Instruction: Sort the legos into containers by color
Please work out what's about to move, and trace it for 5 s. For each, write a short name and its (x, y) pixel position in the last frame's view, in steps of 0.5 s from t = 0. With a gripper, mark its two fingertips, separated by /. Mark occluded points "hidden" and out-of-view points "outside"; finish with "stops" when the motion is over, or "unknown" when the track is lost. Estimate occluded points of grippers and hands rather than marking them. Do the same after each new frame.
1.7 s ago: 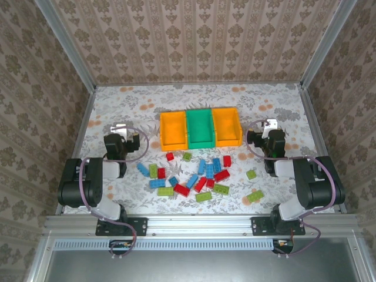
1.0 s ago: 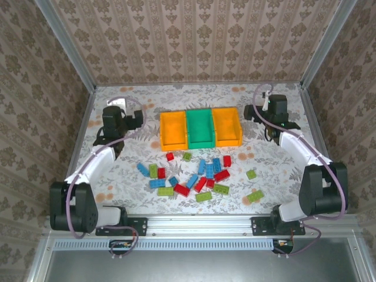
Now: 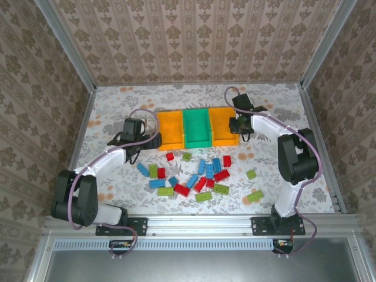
small green brick: (251, 175) (251, 175) (251, 175) (251, 175) (251, 175) (248, 171) (243, 165) (243, 165) (242, 165) (241, 163) hidden
robot's right gripper: (234, 129)/(238, 130) (231, 132)/(249, 133) (243, 161)/(261, 163) (243, 171)/(260, 177) (243, 175)/(257, 180) (243, 173)/(253, 177) (236, 164)/(250, 168) (237, 163)/(249, 168) (239, 163)/(248, 166) (238, 161)/(245, 162) (233, 145)/(240, 146)

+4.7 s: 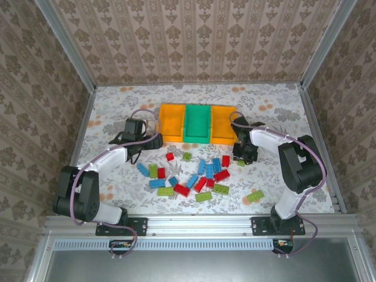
small green brick: (241, 162) hidden hidden (224, 133) stops
small green brick: (187, 156) (187, 156) (187, 156) (187, 156) hidden hidden hidden hidden hidden (229, 132) (230, 131)
robot's left gripper: (139, 141)/(158, 139) (139, 141)/(158, 139) (138, 144)/(158, 142) (156, 143)/(175, 149) (175, 151)/(189, 159) (181, 153)/(193, 160) (186, 153)/(191, 156) (208, 126)/(212, 129) (224, 124)/(228, 127) (221, 121)/(235, 128) (211, 112)/(227, 120)
robot's right gripper: (238, 160)/(245, 162) (230, 129)/(236, 130) (221, 126)/(231, 127) (222, 129)/(239, 131) (240, 143)/(257, 148) (243, 151)/(260, 156) (245, 156)/(262, 162) (253, 173)/(271, 184) (250, 188)/(263, 202) (247, 187)/(258, 200) (249, 192)/(255, 198)

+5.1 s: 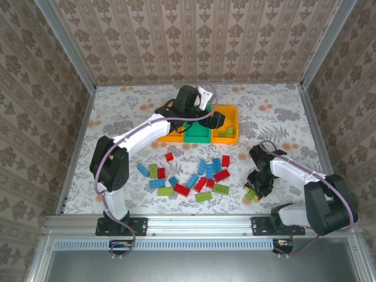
long green brick: (252, 193) (240, 154) (229, 126) (226, 126) (223, 126) (222, 126) (222, 126) (222, 126) hidden hidden hidden
small red brick: (169, 157) (169, 157) (169, 157) hidden hidden hidden hidden hidden hidden hidden (206, 133)
robot's left gripper: (207, 112)/(223, 119) (172, 117)/(190, 120) (155, 142)/(174, 143) (157, 151)/(174, 153) (164, 156)/(178, 159) (168, 157)/(177, 158) (173, 153)/(180, 154) (180, 143)/(186, 144) (191, 126)/(198, 127) (191, 124)/(201, 125) (189, 128)/(200, 129)
robot's right gripper: (249, 192)/(254, 196) (238, 146)/(243, 150) (227, 121)/(233, 123) (223, 119)/(232, 121) (221, 119)/(234, 123) (221, 120)/(235, 124) (222, 121)/(237, 125) (223, 122)/(237, 126) (224, 129)/(239, 133) (219, 154)/(233, 156) (223, 160)/(233, 161)

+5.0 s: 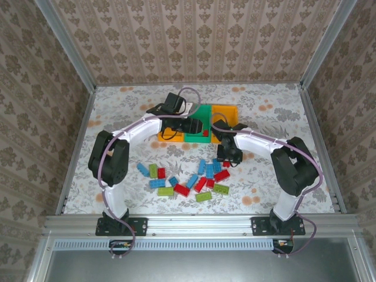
red brick: (226, 162) (226, 161) hidden (201, 123) stops
red brick: (162, 173) (162, 173) (162, 173) (162, 173) (162, 173) (165, 171) (172, 161) hidden hidden (194, 133) (194, 133)
robot's left gripper: (189, 128)/(200, 129) (182, 129)/(194, 130) (160, 142)/(175, 143) (156, 156)/(171, 156) (156, 171)/(170, 171) (160, 175)/(170, 176) (168, 166)/(174, 166) (188, 127)/(194, 128) (193, 121)/(201, 122) (191, 122)/(204, 123) (190, 123)/(204, 124)
robot's right gripper: (223, 160)/(233, 161) (223, 157)/(229, 157) (203, 121)/(208, 123) (198, 120)/(206, 121) (196, 120)/(206, 122) (197, 120)/(208, 122) (204, 120)/(216, 122) (221, 148)/(234, 151) (221, 165)/(235, 171) (217, 172)/(229, 177) (217, 174)/(229, 179)

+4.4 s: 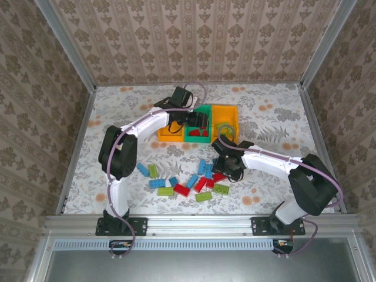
long green brick: (221, 189) (221, 189) (221, 189) (221, 189) (221, 189) (221, 189) (221, 189) (220, 187) hidden (223, 128) (222, 127)
robot's left gripper: (192, 122)/(205, 123) (191, 123)/(204, 124) (190, 123)/(203, 125) (186, 125)/(200, 127) (177, 126)/(194, 127) (172, 128)/(190, 128) (169, 128)/(187, 127) (161, 129)/(178, 127) (154, 131)/(172, 128) (147, 142)/(166, 140) (134, 166)/(154, 162)
robot's right gripper: (217, 171)/(229, 176) (217, 175)/(228, 179) (217, 177)/(230, 182) (213, 183)/(229, 178) (211, 192)/(220, 178) (217, 195)/(223, 182) (219, 197)/(223, 185) (218, 187)/(221, 181) (218, 151)/(223, 147) (224, 125)/(230, 124) (224, 125)/(232, 125)

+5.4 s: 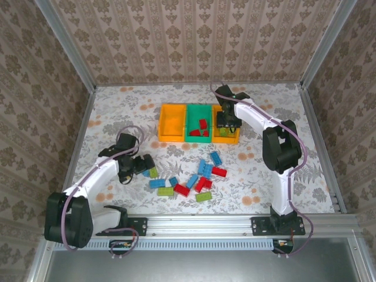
blue brick: (143, 170) (143, 170) (144, 171) (149, 145) (160, 124) (174, 126) (179, 130) stops
blue brick: (216, 159) (216, 159) (216, 159) (216, 159) (216, 159) (216, 159) (217, 159) (203, 142) (184, 123) (174, 124) (172, 127)
robot's left gripper: (131, 175)/(150, 166) (138, 172)/(147, 166) (142, 171)/(146, 168) (142, 149)/(145, 147) (161, 119)/(165, 118) (167, 120)/(175, 117) (167, 124)/(178, 121) (159, 129)/(171, 125) (154, 145)/(168, 142) (162, 151)/(177, 152) (182, 162)/(196, 168)
robot's right gripper: (222, 125)/(233, 125) (222, 125)/(234, 125) (222, 125)/(234, 125) (222, 124)/(235, 124) (206, 149)/(220, 145) (208, 156)/(221, 153) (213, 159)/(220, 157) (202, 143)/(208, 141) (179, 119)/(184, 121) (171, 113)/(182, 117) (186, 113)/(197, 119)

